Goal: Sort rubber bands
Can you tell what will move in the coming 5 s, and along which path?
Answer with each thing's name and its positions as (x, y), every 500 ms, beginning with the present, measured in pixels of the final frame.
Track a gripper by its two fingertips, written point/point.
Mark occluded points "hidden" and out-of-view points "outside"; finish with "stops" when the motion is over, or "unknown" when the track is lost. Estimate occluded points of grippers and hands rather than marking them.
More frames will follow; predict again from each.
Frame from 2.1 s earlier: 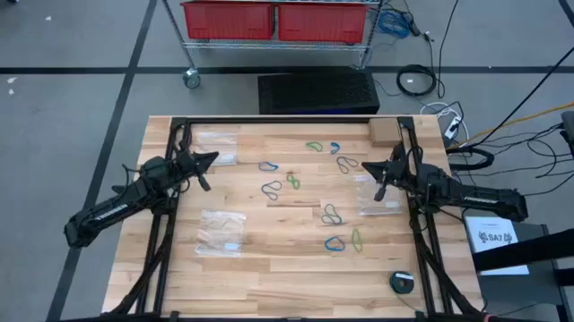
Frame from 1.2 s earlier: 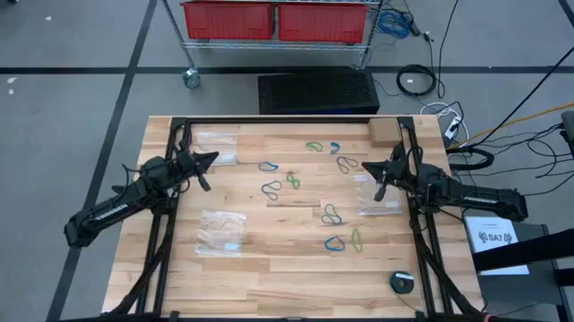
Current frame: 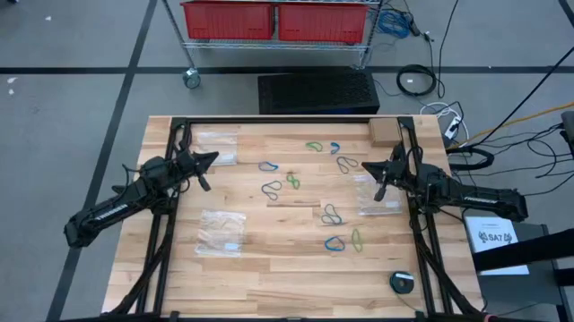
clear plastic zip bag: (217, 148) (217, 148) (217, 148) (217, 148) (217, 148) (217, 148) (217, 149) (222, 150) (239, 156) (256, 161) (269, 163)
robot's left gripper: (220, 155)/(220, 155) (219, 153)/(220, 153) (216, 146)/(216, 146) (231, 161)/(231, 162) (237, 162)/(237, 162) (221, 165)/(222, 169) (216, 159)/(217, 166) (220, 161)/(220, 161) (239, 159)/(239, 159) (254, 168)/(254, 168) (269, 167)/(269, 167)

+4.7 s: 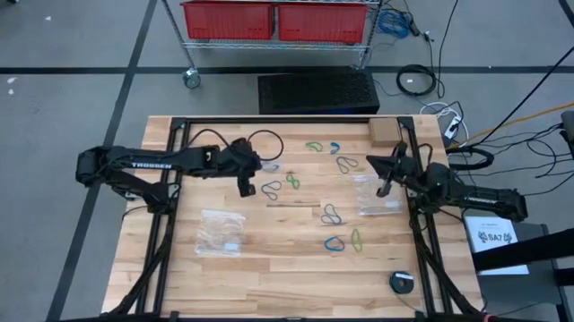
clear plastic zip bag: (261, 160) (274, 165) (281, 165) (281, 165) (282, 165) (285, 165) (291, 164) (286, 163) (284, 168) stops
robot's left gripper: (261, 167)/(261, 167) (271, 169)/(271, 169) (279, 165)/(279, 165) (278, 165)/(278, 165) (279, 163)/(279, 164) (276, 156)/(276, 161) (261, 154)/(261, 159) (265, 156)/(264, 161) (266, 150)/(266, 155) (266, 155)/(265, 164) (266, 165)/(263, 175)
robot's right gripper: (366, 156)/(366, 156) (353, 162)/(354, 159) (305, 164)/(307, 155) (287, 165)/(288, 157) (289, 160)/(289, 160) (303, 162)/(303, 162) (309, 158)/(309, 158) (306, 156)/(306, 156) (305, 163)/(305, 163) stops

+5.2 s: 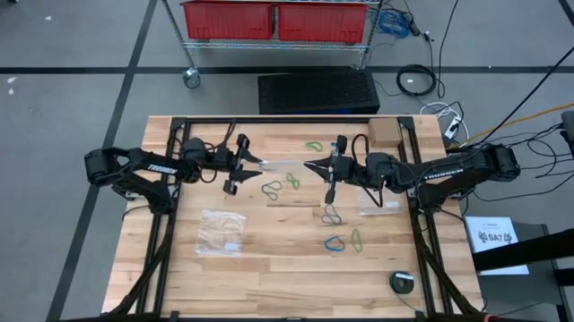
robot's right gripper: (305, 163)/(305, 163) (305, 163)/(305, 163) (305, 162)/(305, 162) (294, 167)/(296, 159) (270, 171)/(271, 163) (271, 168)/(271, 167) (282, 170)/(282, 170) (300, 175)/(300, 174) (312, 180)/(312, 179) (298, 174)/(299, 168) (304, 175)/(306, 168)

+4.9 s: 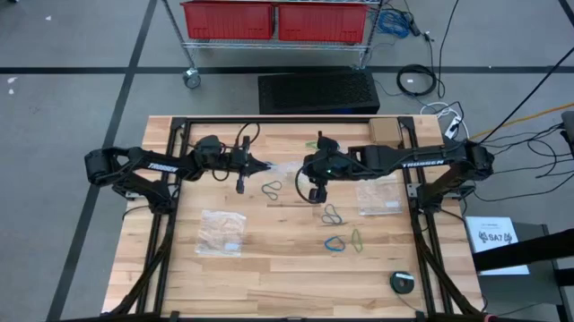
robot's right gripper: (303, 173)/(304, 168) (295, 169)/(296, 163) (287, 167)/(287, 167) (287, 169)/(287, 169) (288, 168)/(288, 168) (288, 169)/(288, 169) (287, 168)/(287, 168) (286, 174)/(286, 174) stops

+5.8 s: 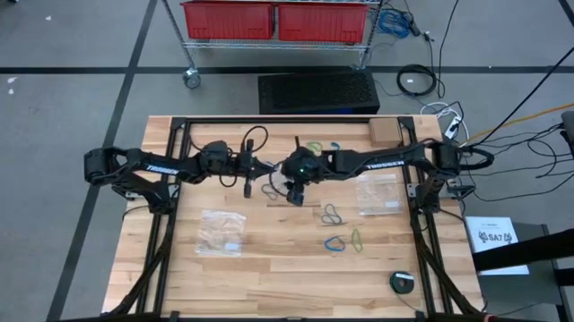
clear plastic zip bag: (286, 180) (282, 182) (281, 183) (281, 184) (276, 185) (275, 179) (273, 173) (269, 162) (261, 150) stops
robot's left gripper: (276, 171)/(276, 171) (278, 175)/(278, 175) (276, 176)/(276, 176) (276, 180)/(276, 180) (276, 178)/(276, 178) (268, 172)/(268, 172) (263, 165)/(263, 165) (251, 150)/(251, 150) (241, 144)/(241, 144) stops
robot's right gripper: (283, 182)/(285, 174) (275, 182)/(275, 182) (275, 182)/(275, 182) (272, 182)/(272, 182) (270, 188)/(273, 176) (270, 184)/(273, 171) (275, 171)/(277, 158) (277, 197)/(278, 183) (264, 196)/(264, 181) (271, 183)/(270, 176) (274, 183)/(274, 183)

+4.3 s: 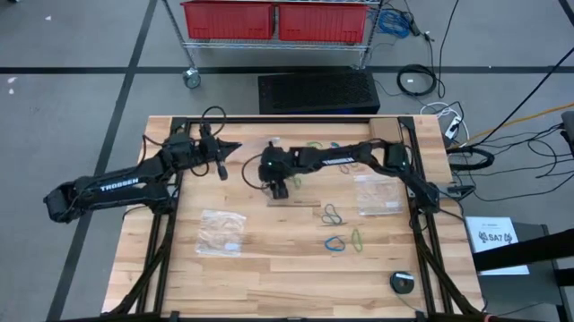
clear plastic zip bag: (259, 148) (258, 148) (258, 149) (258, 149) (258, 150) (257, 150) (258, 151) (261, 155) (263, 160) stops
robot's left gripper: (241, 145)/(241, 145) (241, 145)/(241, 145) (241, 145)/(241, 145) (241, 145)/(241, 145) (241, 145)/(241, 145) (241, 145)/(241, 145) (241, 146)/(241, 146) (243, 153)/(243, 153) stops
robot's right gripper: (267, 183)/(265, 173) (273, 183)/(272, 179) (278, 191)/(278, 190) (273, 203)/(272, 198) (261, 194)/(262, 180) (267, 195)/(267, 185) (271, 193)/(271, 193) (267, 162)/(267, 162) (262, 157)/(262, 157) (261, 152)/(261, 152) (262, 150)/(262, 150)

